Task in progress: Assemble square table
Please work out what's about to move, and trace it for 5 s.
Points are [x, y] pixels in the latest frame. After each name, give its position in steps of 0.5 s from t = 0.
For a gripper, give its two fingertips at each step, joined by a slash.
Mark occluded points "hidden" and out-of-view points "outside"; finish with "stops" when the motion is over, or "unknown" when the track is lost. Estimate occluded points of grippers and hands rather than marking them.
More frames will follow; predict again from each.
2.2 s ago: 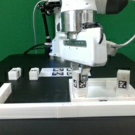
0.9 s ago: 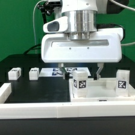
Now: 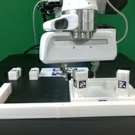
gripper: [68, 80]/[91, 78] [74, 79]/[84, 79] [73, 79]/[84, 79] [75, 79]/[85, 80] [78, 79]/[84, 81] [79, 79]/[82, 82] [74, 78]/[88, 83] [69, 78]/[92, 80] [68, 79]/[93, 79] [67, 80]/[91, 78] [73, 80]/[84, 79]

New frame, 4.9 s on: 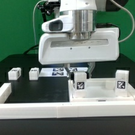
white table leg with tags: [80, 85] [79, 85] [80, 85] [80, 85] [80, 85] [80, 85] [80, 85] [80, 85] [79, 85] [79, 85] [76, 85]
gripper: [74, 80]/[84, 79] [73, 79]/[85, 79] [75, 79]/[84, 80] [77, 79]/[83, 81] [77, 78]/[82, 82] [73, 78]/[90, 83] [68, 79]/[92, 81] [68, 81]/[93, 79] [71, 81]/[87, 79] [73, 80]/[84, 80] [71, 79]/[81, 81]

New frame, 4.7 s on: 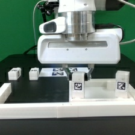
white square tabletop: [101, 93] [97, 93] [97, 93] [97, 93] [97, 93] [97, 93] [97, 93] [97, 93] [97, 93] [95, 93] [94, 93]
white table leg with tags: [78, 85] [75, 85] [74, 85] [74, 85] [74, 85] [74, 85] [74, 85] [74, 85] [74, 85] [73, 85] [71, 85]
white table leg with tags: [122, 85] [119, 85] [119, 85] [119, 85] [119, 85] [119, 85] [119, 85] [119, 85] [119, 85] [117, 85] [115, 85]
gripper: [73, 80]/[84, 80] [70, 79]/[81, 81] [68, 79]/[81, 81] [66, 76]/[88, 79] [65, 73]/[88, 74] [62, 73]/[86, 74] [60, 77]/[83, 77] [57, 80]/[79, 81] [55, 86]/[77, 87] [54, 88]/[75, 89] [63, 88]/[66, 89]

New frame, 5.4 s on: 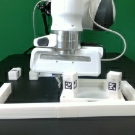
white square tabletop: [93, 93] [92, 93] [89, 90] [82, 88] [75, 86] [66, 85] [62, 84] [58, 84] [56, 85] [58, 86] [60, 86]
white table leg with tags: [70, 85] [70, 85] [73, 84] [77, 82] [80, 79] [81, 77] [79, 76] [77, 75] [78, 73] [82, 72] [84, 72]
white table leg with tags: [114, 85] [114, 85] [113, 81] [107, 76] [99, 72] [89, 68] hidden hidden hidden [65, 67] [65, 67]
gripper: [63, 88]/[65, 89] [63, 88]/[65, 89] [60, 88]/[62, 88] [58, 89]/[60, 88] [57, 89]/[59, 88] [59, 89]/[60, 88] [58, 89]/[59, 88] [62, 89]/[61, 88] [60, 89]/[59, 88] [72, 89]/[71, 88] [70, 90]/[69, 89]

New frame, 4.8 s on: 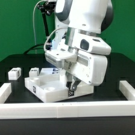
white square tabletop: [58, 86] [63, 87] [65, 87] [66, 88] [65, 89] [63, 90] [69, 90] [74, 90] [81, 90] [86, 91] [93, 92]
white table leg with tags: [82, 72] [87, 71] [89, 70] [90, 70] [87, 70] [84, 71] [88, 71] [91, 71] [97, 70] [100, 71] [106, 72]
white table leg with tags: [66, 67] [65, 67] [64, 67] [63, 67] [57, 69] [49, 71] [54, 71] [57, 71] [62, 71] [65, 72] [71, 73]
gripper: [71, 89]/[70, 89] [75, 90]/[74, 89] [87, 87]/[85, 87] [87, 88]/[85, 87] [93, 88]/[91, 87] [92, 89]/[90, 88] [97, 88]/[95, 88] [102, 87]/[100, 87] [109, 87]/[107, 86] [112, 88]/[110, 87] [121, 88]/[119, 87]

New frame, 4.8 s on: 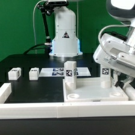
gripper: [118, 87]/[116, 87] [120, 89]/[118, 88] [119, 90]/[107, 85] [122, 86]/[102, 76] [116, 66]/[95, 55] [115, 67]/[95, 55] [110, 65]/[97, 55] [107, 65]/[101, 58] [95, 60]/[104, 57] [82, 48]/[101, 47] [55, 49]/[75, 49]

